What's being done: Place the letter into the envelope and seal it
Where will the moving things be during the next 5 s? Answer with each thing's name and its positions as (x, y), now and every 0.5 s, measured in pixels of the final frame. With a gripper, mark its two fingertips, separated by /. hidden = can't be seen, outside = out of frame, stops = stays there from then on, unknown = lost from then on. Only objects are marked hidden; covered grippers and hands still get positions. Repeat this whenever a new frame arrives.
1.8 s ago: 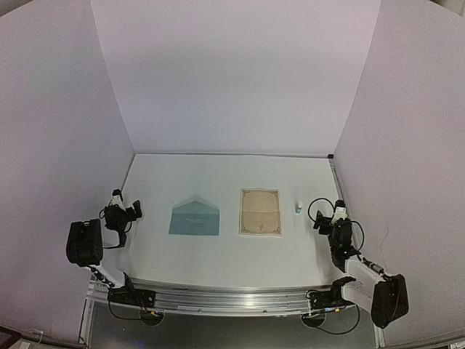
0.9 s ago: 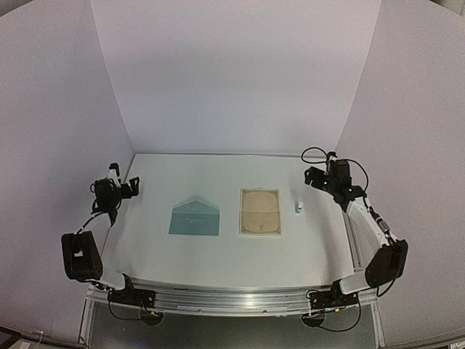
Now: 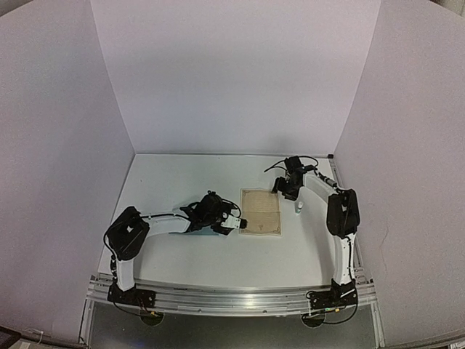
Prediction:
tan and cream letter: (260, 212) (260, 212) (261, 211) (256, 206) (242, 205) (243, 193) (250, 210) (254, 220) (254, 221) (250, 224) (249, 231)
left gripper: (234, 221)/(227, 235) (242, 223)/(233, 238) (245, 225)/(240, 232) (240, 219)/(239, 221) (235, 213)/(234, 215) (240, 198)/(239, 201) (237, 206)/(236, 207) (235, 210)/(234, 212) (234, 213)/(233, 214) (231, 213)/(230, 221) (230, 216)/(228, 231)
right gripper: (272, 192)/(286, 198) (270, 195)/(283, 203) (269, 196)/(281, 204) (265, 197)/(278, 204) (265, 191)/(276, 196) (271, 193)/(284, 201) (279, 193)/(281, 205) (281, 201)/(276, 216) (274, 215)/(270, 225) (266, 218)/(265, 220) (263, 225)/(263, 227)

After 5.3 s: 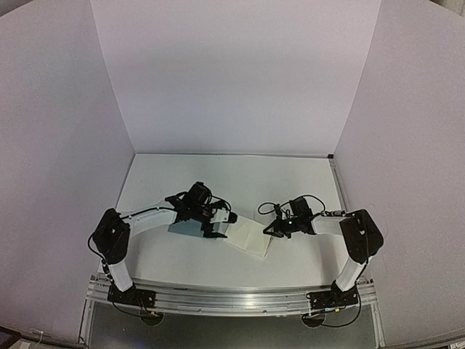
tan and cream letter: (250, 236) (251, 238) (251, 238) (252, 235) (254, 222) (246, 191) (243, 180) (242, 168) stops
left gripper: (231, 220)/(227, 237) (237, 237)/(227, 254) (241, 241)/(232, 252) (240, 241)/(238, 244) (240, 232)/(239, 234) (242, 186)/(241, 188) (236, 177)/(235, 178) (234, 168)/(234, 169) (236, 170)/(236, 172) (235, 178)/(235, 180) (231, 178)/(231, 180)
right gripper: (263, 231)/(263, 233) (264, 236)/(264, 237) (264, 236)/(264, 237) (263, 235)/(264, 237) (259, 221)/(270, 229) (281, 180)/(291, 185) (290, 165)/(285, 179) (272, 169)/(270, 187) (256, 166)/(256, 170) stops

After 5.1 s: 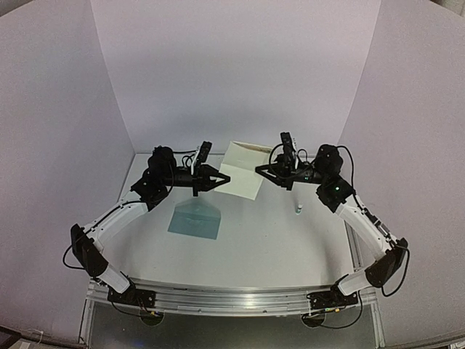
tan and cream letter: (243, 169) (243, 188) (241, 192) (238, 192) (238, 187) (240, 184) (240, 187) (242, 185) (243, 182) (244, 175) (244, 176)
left gripper: (230, 178)/(230, 180) (222, 177)/(221, 178) (223, 176)/(222, 178) (225, 173)/(222, 175) (223, 168)/(222, 171) (224, 170)/(223, 172) (223, 178)/(223, 180) (222, 176)/(222, 190) (220, 173)/(222, 199) (223, 166)/(227, 197) (221, 160)/(227, 192)
right gripper: (255, 169)/(255, 171) (278, 163)/(280, 180) (262, 169)/(259, 178) (256, 175)/(253, 184) (255, 178)/(251, 187) (253, 182)/(251, 187) (249, 182)/(249, 184) (252, 182)/(252, 184) stops

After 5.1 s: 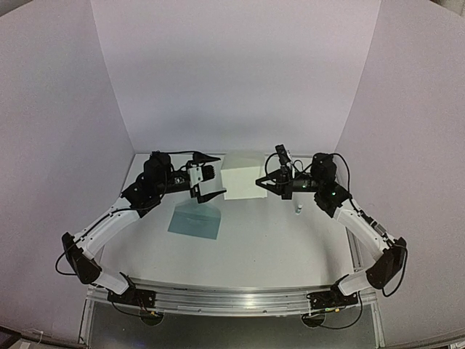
tan and cream letter: (243, 177) (244, 180) (244, 182) (243, 182) (241, 186) (240, 190) (240, 191) (238, 189) (240, 175) (241, 167) (240, 166)
left gripper: (221, 159)/(227, 190) (227, 165)/(231, 193) (227, 174)/(229, 185) (228, 182)/(229, 185) (226, 187)/(226, 189) (225, 191)/(225, 193) (225, 192)/(225, 194) (225, 191)/(225, 193) (221, 180)/(222, 191) (221, 175)/(222, 187) (224, 176)/(225, 181)
right gripper: (255, 181)/(255, 183) (256, 182)/(256, 184) (255, 182)/(255, 184) (260, 174)/(254, 185) (265, 174)/(260, 191) (257, 174)/(256, 191) (252, 179)/(252, 190) (251, 186)/(251, 189) (253, 176)/(253, 178) (253, 170)/(253, 172) (252, 169)/(252, 171)

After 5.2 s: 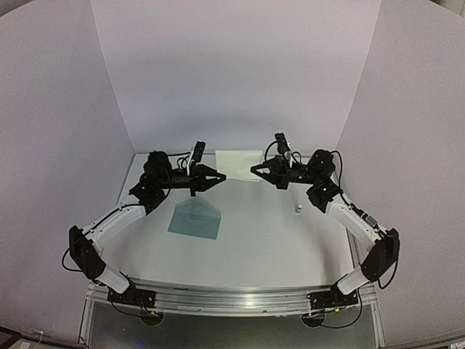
tan and cream letter: (239, 165) (237, 187) (235, 206) (233, 213) (233, 212) (233, 207) (229, 183) (224, 175) (222, 176) (228, 180) (250, 182)
left gripper: (226, 176)/(226, 178) (220, 192)/(220, 193) (216, 205)/(216, 207) (216, 210)/(215, 211) (216, 210)/(215, 212) (214, 192)/(216, 214) (212, 176)/(217, 194) (216, 176)/(218, 184) (219, 182)/(219, 184) (211, 181)/(217, 196) (194, 197)/(197, 207)
right gripper: (251, 169)/(251, 171) (254, 174)/(252, 185) (249, 184)/(246, 201) (236, 197)/(235, 210) (232, 211)/(231, 214) (232, 205)/(232, 207) (229, 183)/(229, 185) (225, 175)/(225, 177) (223, 175)/(223, 177) (227, 177)/(227, 179) (250, 179)/(250, 181)

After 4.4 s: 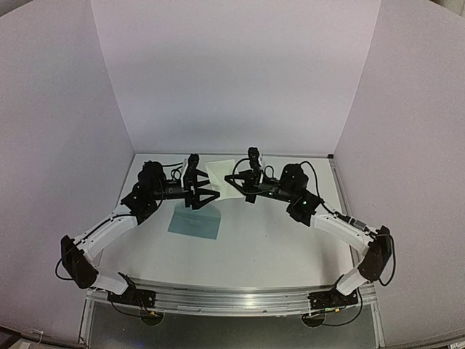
tan and cream letter: (225, 180) (247, 181) (249, 183) (244, 184) (238, 187) (225, 195) (219, 202) (219, 204) (217, 194) (217, 199) (217, 200)
teal envelope: (195, 220) (195, 220) (195, 220) (196, 220) (200, 220) (208, 215) (213, 207) (218, 201) (221, 203) (222, 201) (223, 198)
left gripper: (214, 179)/(220, 194) (196, 195)/(199, 206) (191, 201)/(193, 211) (191, 207)/(192, 212) (193, 207)/(192, 209) (198, 199)/(197, 200) (202, 195)/(201, 196) (207, 191)/(206, 194) (208, 191)/(207, 193) stops
right gripper: (225, 177)/(225, 179) (247, 178)/(247, 181) (248, 180)/(248, 182) (243, 181)/(243, 183) (238, 184)/(238, 186) (228, 193)/(228, 194) (221, 201)/(221, 203) (221, 200)/(221, 202) (219, 191)/(219, 193) (220, 194)/(220, 197) (221, 197)/(221, 200)

